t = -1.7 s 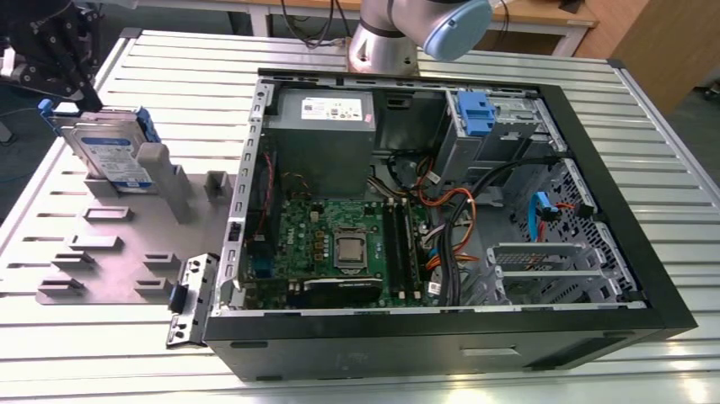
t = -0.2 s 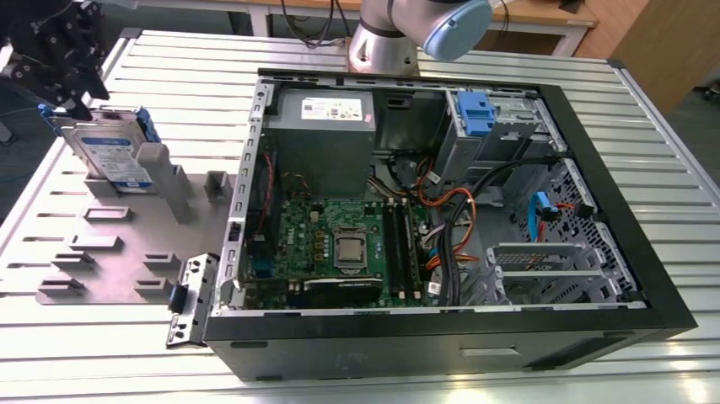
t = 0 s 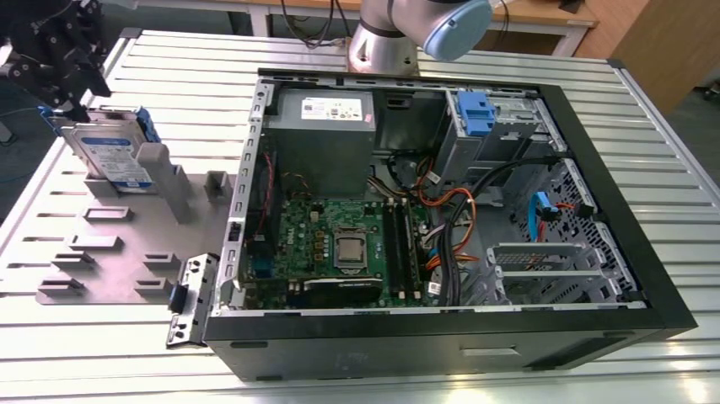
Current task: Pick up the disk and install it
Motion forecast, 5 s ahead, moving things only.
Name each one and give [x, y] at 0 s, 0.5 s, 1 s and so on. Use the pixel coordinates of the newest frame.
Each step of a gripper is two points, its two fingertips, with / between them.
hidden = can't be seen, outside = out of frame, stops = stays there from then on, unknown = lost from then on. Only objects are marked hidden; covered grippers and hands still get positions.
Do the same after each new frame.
gripper: [108, 107]/[91, 128] [110, 103]/[87, 130] [112, 105]/[91, 133] [115, 108]/[95, 136] [116, 111]/[98, 139] [117, 113]/[100, 141] [117, 114]/[101, 142] [117, 116]/[101, 144] [118, 117]/[104, 145] stops

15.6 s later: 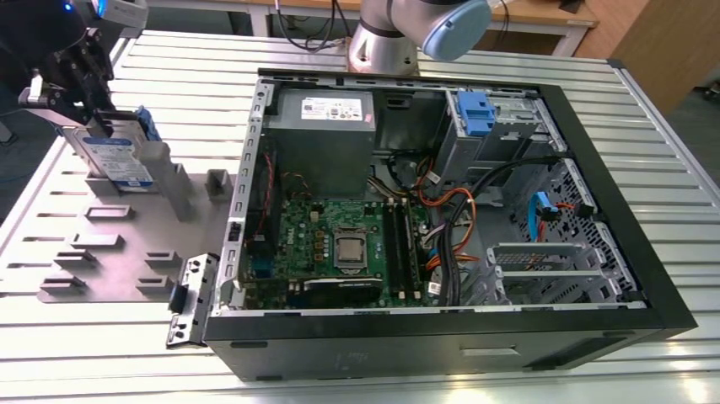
hard disk in blue caddy: [112, 150] [112, 150] [112, 150] [112, 149] [110, 147] [108, 144] [107, 141] [105, 138] [103, 135] [99, 126] [92, 114]
gripper: [118, 129]/[110, 143] [118, 129]/[110, 143] [118, 129]/[110, 143] [117, 128]/[110, 142] [116, 125]/[108, 140] [116, 125]/[108, 140] [116, 125]/[108, 140] [114, 122]/[106, 136] [108, 113]/[100, 127] [101, 100]/[92, 115] [91, 85]/[82, 99]

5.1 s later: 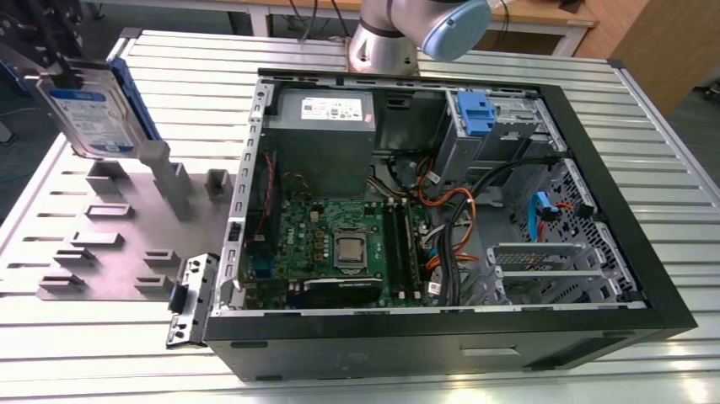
hard disk in blue caddy: [91, 111] [85, 97] [78, 83] [70, 68] [62, 54] [56, 42] [53, 36] stops
gripper: [89, 81]/[80, 96] [81, 67]/[71, 81] [70, 49]/[59, 64] [59, 30]/[47, 45] [47, 11]/[35, 25] outside/[25, 10] outside/[20, 2] stops

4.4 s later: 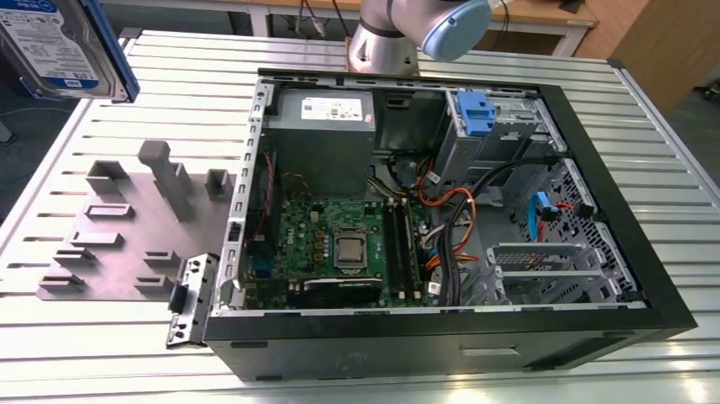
hard disk in blue caddy: [55, 35] [56, 35] [58, 35] [67, 35] [80, 36] [94, 37] [107, 38] [119, 38] [125, 39] [131, 39] [137, 39]
gripper: outside/[23, 2] outside/[23, 2] outside/[25, 2] outside/[33, 2] outside/[47, 3] outside/[64, 4] outside/[82, 4] outside/[99, 5] outside/[116, 6] stops

